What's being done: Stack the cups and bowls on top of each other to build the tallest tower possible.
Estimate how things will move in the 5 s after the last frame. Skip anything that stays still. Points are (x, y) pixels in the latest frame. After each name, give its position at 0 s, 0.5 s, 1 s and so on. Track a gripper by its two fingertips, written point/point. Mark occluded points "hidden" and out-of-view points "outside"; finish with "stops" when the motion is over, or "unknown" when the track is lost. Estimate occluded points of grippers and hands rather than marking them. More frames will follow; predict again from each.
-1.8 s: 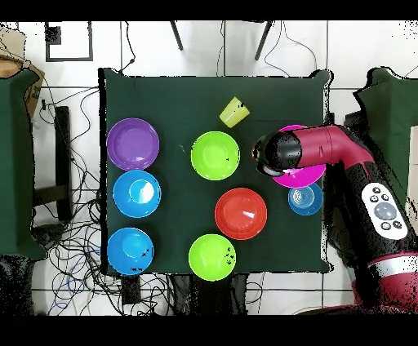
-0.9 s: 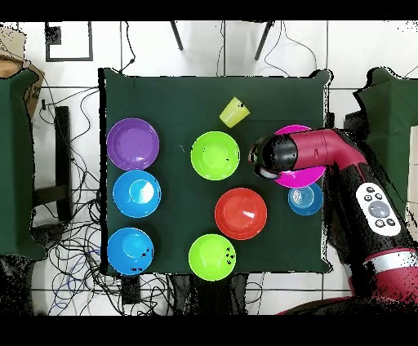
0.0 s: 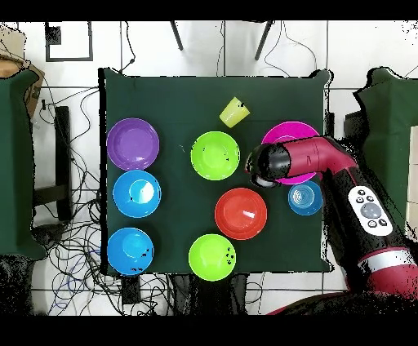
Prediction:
large pink bowl: (291, 153) (290, 151) (290, 151) (290, 151) (290, 151) (290, 151) (288, 155) (288, 155) (295, 170) (293, 167) (297, 162)
translucent blue cup: (305, 198) (305, 198) (305, 198) (305, 198) (305, 198) (305, 198) (305, 198) (305, 198) (306, 214) stops

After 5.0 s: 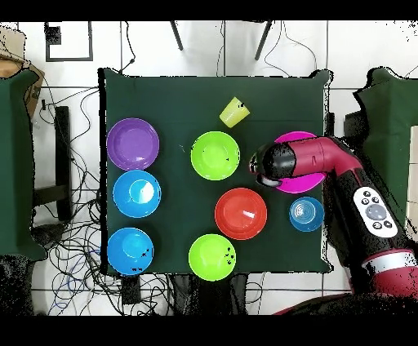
large pink bowl: (297, 162) (295, 164) (296, 163) (294, 159) (286, 155) (276, 154) (264, 156) (257, 162) (257, 170) (259, 180) (253, 179)
gripper: (267, 166)/(269, 166) (275, 162)/(275, 162) (271, 164)/(271, 164) (264, 161)/(264, 161) (254, 161)/(254, 161) (243, 165)/(243, 165) (232, 171)/(232, 171) (227, 179)/(227, 179) (229, 188)/(229, 188) (230, 194)/(230, 194) (225, 195)/(225, 195)

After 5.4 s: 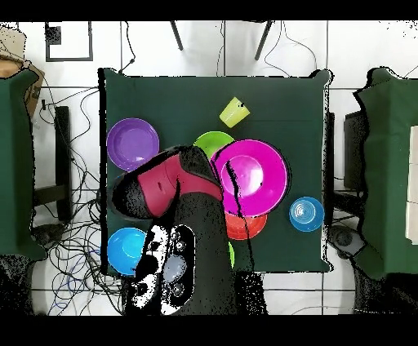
large pink bowl: (249, 178) (241, 171) (234, 165) (238, 166) (237, 163) (233, 159) (227, 155) (222, 154) (226, 160) (229, 164) (228, 170)
gripper: (217, 190)/(217, 190) (206, 178)/(206, 178) (203, 174)/(203, 174) (208, 174)/(208, 174) (207, 171)/(207, 171) (202, 167)/(202, 167) (197, 164)/(197, 164) (193, 161)/(193, 161) (198, 166)/(198, 166) (202, 170)/(202, 170) (201, 175)/(201, 175)

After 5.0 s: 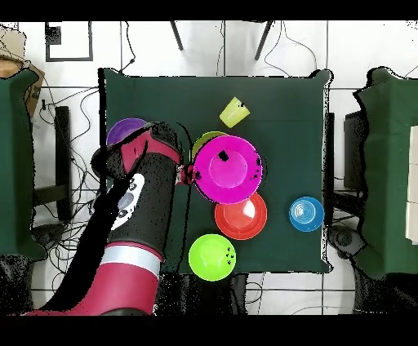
large pink bowl: (228, 170) (226, 175) (223, 175) (221, 175) (221, 172) (223, 168) (223, 165) (220, 157) (217, 153) stops
gripper: (201, 175)/(201, 175) (198, 175)/(198, 175) (196, 174)/(196, 174) (194, 172)/(194, 172) (194, 165)/(194, 165) (196, 160)/(196, 160) (195, 156)/(195, 156) (192, 148)/(192, 148) (186, 140)/(192, 142) stops

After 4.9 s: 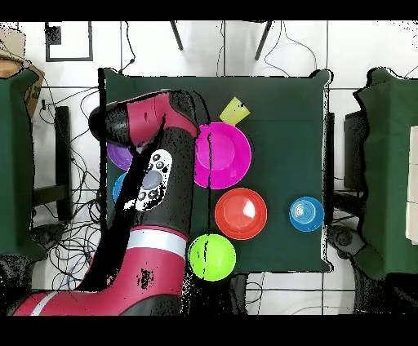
gripper: (183, 140)/(194, 144) (185, 139)/(197, 144) (194, 137)/(206, 143) (220, 144)/(233, 153) (235, 142)/(247, 151) (229, 141)/(241, 150) (223, 142)/(235, 150) (221, 140)/(234, 148) (225, 133)/(238, 142) (226, 131)/(238, 140) (236, 130)/(248, 140)

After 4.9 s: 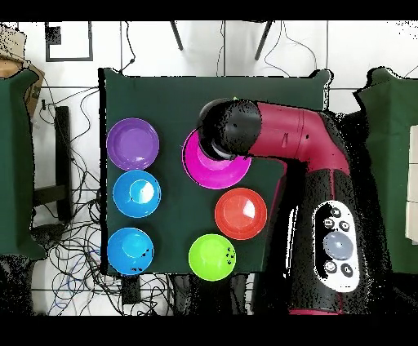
gripper: (234, 130)/(246, 139) (247, 132)/(260, 141) (258, 135)/(271, 143) (258, 141)/(271, 148) (259, 144)/(272, 151) (259, 146)/(272, 153) (253, 158)/(267, 165) (243, 175)/(257, 182) (232, 188)/(245, 193) (208, 194)/(221, 198) (198, 196)/(211, 199)

